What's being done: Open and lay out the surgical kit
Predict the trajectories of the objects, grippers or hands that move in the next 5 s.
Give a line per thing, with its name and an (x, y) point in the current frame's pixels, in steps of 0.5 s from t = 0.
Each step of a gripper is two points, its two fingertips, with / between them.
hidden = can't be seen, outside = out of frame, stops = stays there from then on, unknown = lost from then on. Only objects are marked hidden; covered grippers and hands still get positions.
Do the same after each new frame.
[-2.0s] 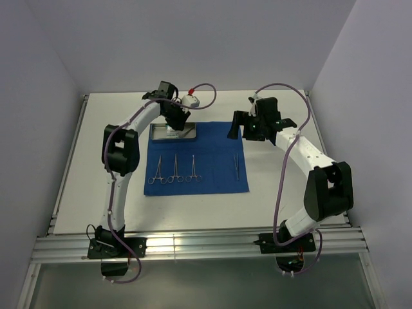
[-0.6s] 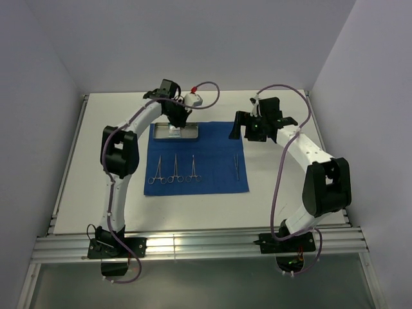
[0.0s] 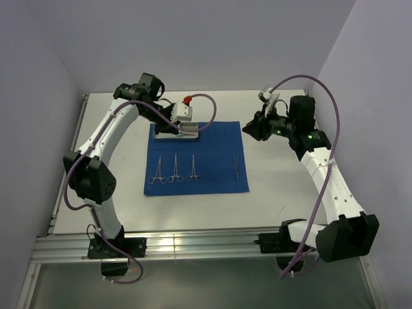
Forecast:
steel tweezers: (183, 132) (188, 142) (194, 152) (196, 155) (196, 153) (197, 151) (197, 153) hidden hidden hidden hidden
left gripper: (176, 134)/(178, 133) (182, 144)/(184, 143) (189, 151)/(190, 150) (192, 154)/(193, 153) (193, 153)/(195, 151) (194, 150)/(196, 149) (193, 152)/(195, 151) (188, 155)/(190, 154) stops
right gripper: (242, 130)/(256, 140) (228, 140)/(244, 148) (213, 151)/(230, 157) (209, 155)/(225, 160) (209, 156)/(226, 160) (208, 157)/(226, 161) (208, 152)/(223, 156) (207, 155)/(219, 156) (204, 165)/(215, 163) (202, 167)/(207, 166) (200, 167)/(203, 167)

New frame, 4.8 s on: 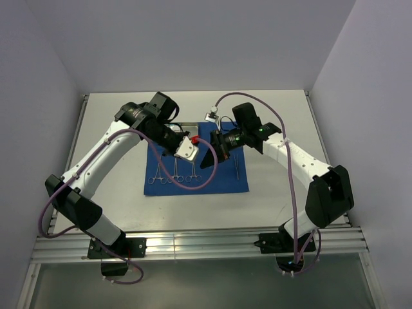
steel tweezers: hidden hidden (190, 160) (198, 148) (206, 136) (206, 135) (205, 135) (204, 140) (202, 147) (202, 149) (203, 151)
left gripper: (184, 156)/(186, 155) (187, 155)/(189, 154) (182, 121)/(184, 116) (189, 124)/(191, 120) (197, 127)/(197, 125) (199, 128)/(200, 126) (200, 130)/(201, 128) (198, 134)/(198, 132) (194, 137)/(195, 135) (196, 140)/(197, 138) (197, 141)/(198, 139)
right gripper: (200, 167)/(203, 167) (200, 166)/(202, 167) (201, 170)/(203, 171) (207, 159)/(208, 161) (212, 148)/(212, 150) (210, 148)/(211, 150) (209, 148)/(209, 150) (212, 145)/(218, 149) (216, 145)/(230, 152) (208, 158)/(221, 162) (206, 159)/(217, 162)

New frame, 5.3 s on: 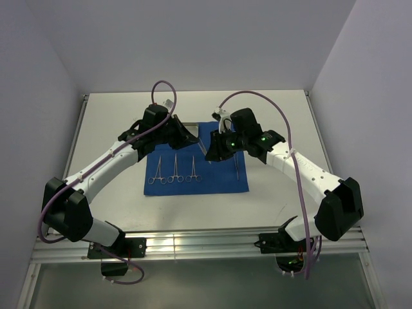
steel tweezers: (204, 151) (205, 152) (208, 155) (224, 169) stops
left gripper: (198, 142)/(199, 140) (198, 142)/(200, 140) (197, 140)/(197, 132) (191, 122)/(169, 98) (179, 117)/(157, 95) (176, 117)/(154, 94) (176, 116)/(154, 93) (175, 116)/(153, 93) (174, 116)/(152, 93) (175, 116)/(155, 95) (175, 113)/(171, 105)
right gripper: (205, 159)/(215, 162) (206, 159)/(213, 161) (210, 162)/(213, 164) (225, 177)/(228, 178) (227, 174)/(230, 175) (225, 173)/(229, 174) (224, 175)/(229, 176) (224, 175)/(230, 176) (224, 175)/(230, 176) (222, 171)/(232, 172) (220, 146)/(235, 148)

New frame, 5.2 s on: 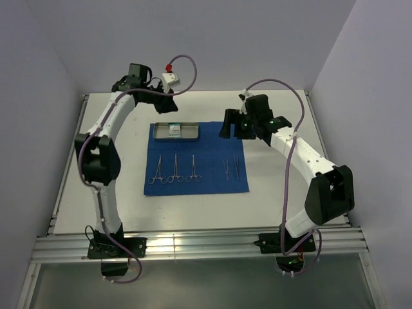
left gripper: (175, 111)/(178, 109) (182, 127)/(185, 126) (183, 136)/(185, 136) (181, 138)/(184, 138) (180, 127)/(183, 127) (178, 120)/(182, 118) (170, 126)/(173, 125) (164, 126)/(168, 125) (159, 132)/(163, 132) (160, 136)/(163, 136) (162, 137)/(165, 137)

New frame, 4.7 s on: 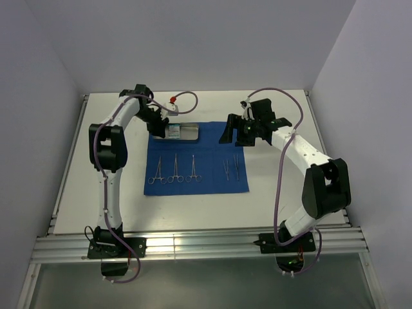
left gripper: (162, 137)/(165, 137) (162, 138)/(165, 137) (162, 138)/(165, 138) (165, 137)/(167, 136) (164, 130)/(167, 129) (167, 126)/(173, 126) (174, 127)/(187, 128) (173, 129)/(185, 127) (173, 130)/(182, 129) (174, 131)/(179, 130) (173, 127)/(177, 126)
right gripper: (219, 143)/(235, 145) (219, 143)/(235, 145) (219, 144)/(235, 147) (219, 144)/(236, 147) (219, 141)/(235, 144) (219, 138)/(235, 141) (218, 135)/(234, 138) (216, 132)/(232, 136) (214, 132)/(230, 136) (212, 131)/(228, 136) (211, 132)/(226, 136)

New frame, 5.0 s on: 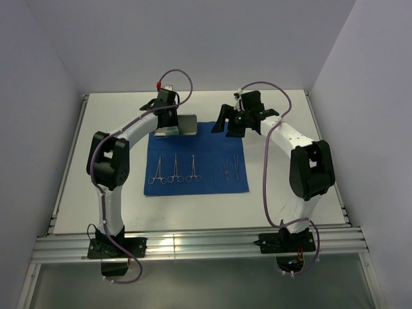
white and teal packet: (172, 129) (171, 130) (171, 127) (182, 116) (195, 119) (203, 118) (213, 118) (211, 133) (208, 147) (204, 149) (198, 140)
left gripper: (173, 127)/(177, 126) (171, 129)/(175, 128) (171, 125)/(174, 124) (181, 117)/(184, 114) (192, 119)/(196, 115) (193, 121)/(199, 113) (180, 119)/(191, 112) (186, 133)/(194, 124) (194, 147)/(200, 137) (196, 151)/(200, 142) (192, 145)/(195, 141)
right gripper: (211, 132)/(227, 136) (211, 133)/(225, 136) (209, 132)/(224, 135) (206, 126)/(220, 129) (202, 127)/(212, 130) (205, 128)/(211, 131) (217, 128)/(219, 130) (218, 140)/(220, 142) (218, 152)/(220, 154) (221, 151)/(229, 155) (229, 139)/(245, 146)

